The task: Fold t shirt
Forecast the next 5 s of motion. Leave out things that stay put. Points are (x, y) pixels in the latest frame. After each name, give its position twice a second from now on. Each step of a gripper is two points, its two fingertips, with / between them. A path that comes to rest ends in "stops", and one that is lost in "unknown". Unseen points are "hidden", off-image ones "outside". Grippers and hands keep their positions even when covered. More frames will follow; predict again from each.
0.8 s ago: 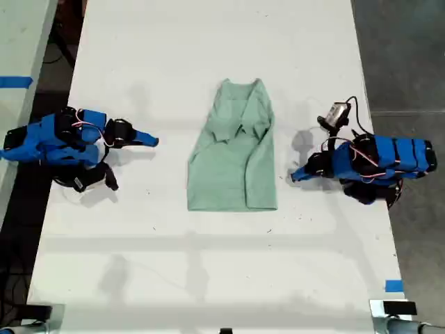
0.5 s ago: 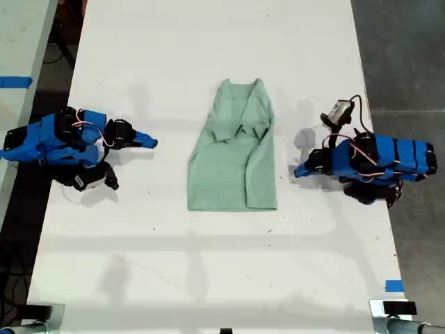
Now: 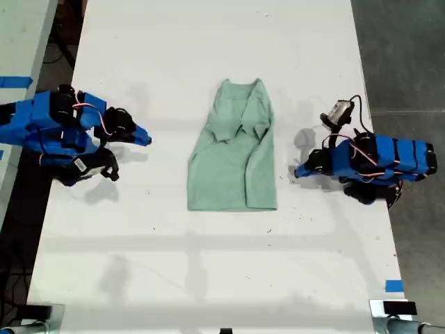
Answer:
robot's left gripper: (149, 145)/(149, 145) (174, 173)/(177, 173) (186, 186)/(196, 187) (186, 184)/(196, 185) (186, 182)/(187, 182) (202, 174)/(202, 174) (228, 179)/(229, 179) (233, 169)/(241, 171) (182, 112)/(182, 112) (157, 142)/(158, 142) (157, 143)/(157, 143)

